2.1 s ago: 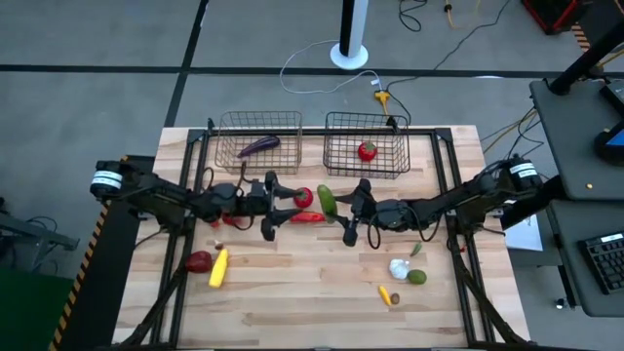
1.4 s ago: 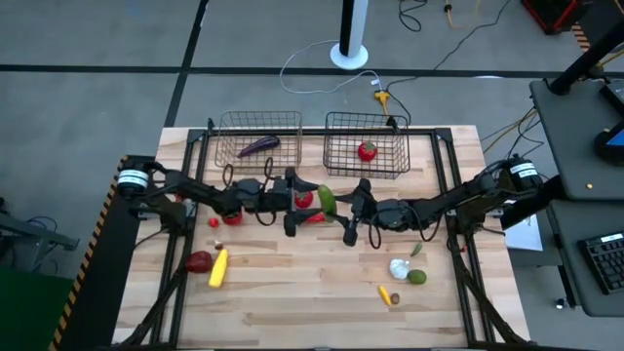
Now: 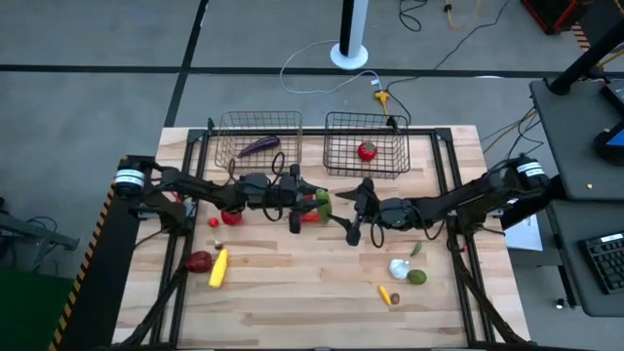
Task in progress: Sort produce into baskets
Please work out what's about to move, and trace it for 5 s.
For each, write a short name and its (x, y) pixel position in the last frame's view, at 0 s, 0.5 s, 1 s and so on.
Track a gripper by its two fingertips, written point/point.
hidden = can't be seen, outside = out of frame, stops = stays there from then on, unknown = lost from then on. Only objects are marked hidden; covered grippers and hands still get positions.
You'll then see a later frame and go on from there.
green cucumber: (324, 206) (290, 168) (265, 137) (255, 145) (255, 149) (257, 150) (257, 150) (276, 158) stops
robot's left gripper: (327, 192)/(328, 200) (293, 153)/(296, 161) (271, 120)/(275, 127) (271, 127)/(274, 133) (269, 135)/(271, 141) (276, 139)/(277, 145) (276, 139)/(277, 146) (276, 136)/(278, 147) (275, 132)/(280, 143) (278, 154)/(283, 166) (276, 176)/(281, 189)
robot's right gripper: (328, 214)/(335, 195) (337, 208)/(344, 189) (337, 209)/(344, 190) (337, 209)/(344, 190) (337, 209)/(344, 189) (337, 209)/(344, 189) (337, 209)/(344, 190) (337, 209)/(344, 190) (337, 209)/(344, 190) (340, 207)/(348, 190) (355, 204)/(367, 190)

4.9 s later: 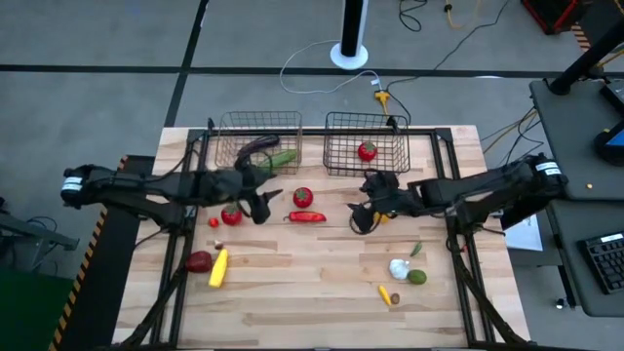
orange fruit: (381, 214) hidden (381, 214) (381, 214) (381, 214) (353, 186) (354, 165) (375, 149) (384, 145) (385, 148) (388, 151)
robot's right gripper: (348, 204)/(359, 190) (375, 215)/(390, 202) (373, 215)/(389, 202) (372, 217)/(387, 206) (374, 215)/(385, 208) (347, 203)/(356, 193) (344, 160)/(355, 149) (373, 144)/(384, 135) (378, 146)/(389, 139) stops

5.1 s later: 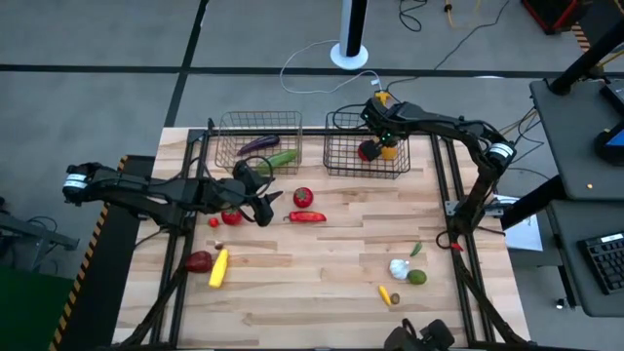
robot's left gripper: (276, 180)/(282, 192) (275, 195)/(280, 207) (261, 216)/(267, 226) (250, 216)/(257, 227) (233, 247)/(241, 257) (224, 261)/(233, 270) (219, 261)/(230, 271) (216, 258)/(228, 269) (216, 258)/(228, 268) (219, 259)/(230, 269) (225, 264)/(231, 269)
robot's right gripper: (375, 149)/(388, 139) (365, 146)/(379, 136) (355, 161)/(367, 148) (351, 174)/(362, 159) (349, 187)/(358, 171) stops

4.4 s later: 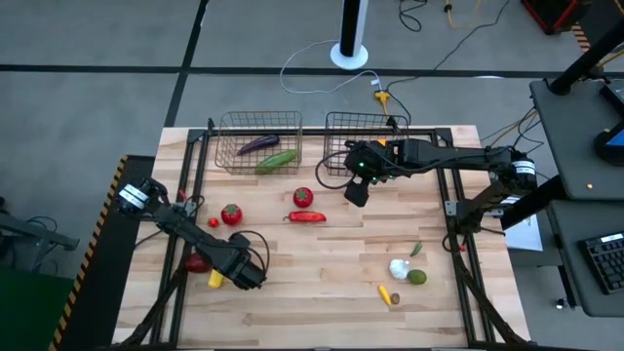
yellow corn cob: (218, 268) hidden hidden hidden (259, 170) (261, 141) (260, 142) (266, 146) (272, 149) stops
robot's left gripper: (218, 259)/(230, 269) (223, 262)/(229, 268) (248, 259)/(251, 266) (268, 216)/(269, 224) (265, 164)/(267, 172) (264, 135)/(264, 142) (268, 140)/(268, 146) (268, 138)/(268, 146) (267, 136)/(268, 145) (274, 146)/(276, 157) (266, 173)/(269, 184)
robot's right gripper: (347, 186)/(355, 169) (347, 186)/(355, 169) (347, 186)/(355, 169) (351, 188)/(360, 171) (363, 191)/(373, 175) (363, 191)/(374, 176) (363, 191)/(374, 176) (363, 191)/(374, 176) (363, 191)/(374, 176) (361, 208)/(373, 195) (373, 234)/(386, 221)

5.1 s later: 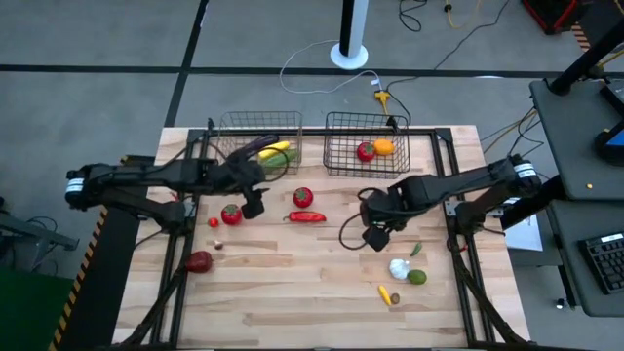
robot's left gripper: (265, 177)/(269, 188) (268, 189)/(271, 200) (269, 186)/(272, 197) (273, 187)/(276, 198) (277, 190)/(279, 201) (278, 190)/(280, 202) stops
robot's right gripper: (378, 237)/(392, 223) (395, 258)/(410, 244) (400, 274)/(412, 262) (404, 270)/(416, 259) (400, 270)/(410, 261) (398, 267)/(404, 261) (397, 265)/(399, 263) (395, 266)/(401, 260) (392, 266)/(402, 256) (391, 265)/(400, 255) (391, 264)/(397, 258)

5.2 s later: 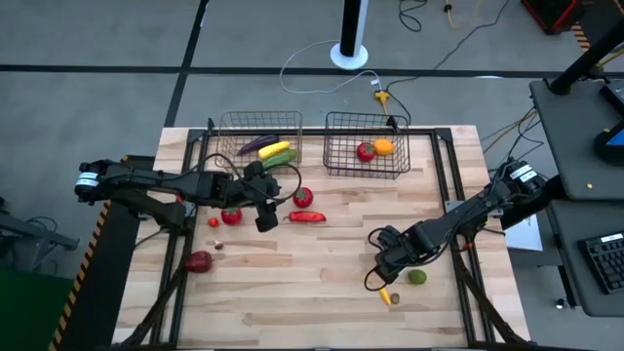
white garlic bulb: hidden hidden hidden hidden (316, 214) (314, 214) (313, 215) (309, 212) (277, 172) (254, 148) hidden
robot's left gripper: (282, 189)/(285, 200) (285, 190)/(288, 201) (299, 205)/(300, 217) (304, 203)/(305, 221) (316, 205)/(317, 226) (321, 207)/(322, 226) (320, 208)/(321, 225) (312, 203)/(315, 220) (277, 164)/(283, 180) (249, 141)/(258, 153) (235, 143)/(243, 155)
robot's right gripper: (393, 263)/(396, 259) (387, 258)/(389, 255) (348, 239)/(349, 236) (327, 216)/(329, 213) (320, 212)/(321, 209) (318, 212)/(319, 210) (318, 213)/(320, 208) (322, 209)/(325, 199) (325, 206)/(329, 196) (324, 202)/(329, 193) (324, 199)/(329, 190)

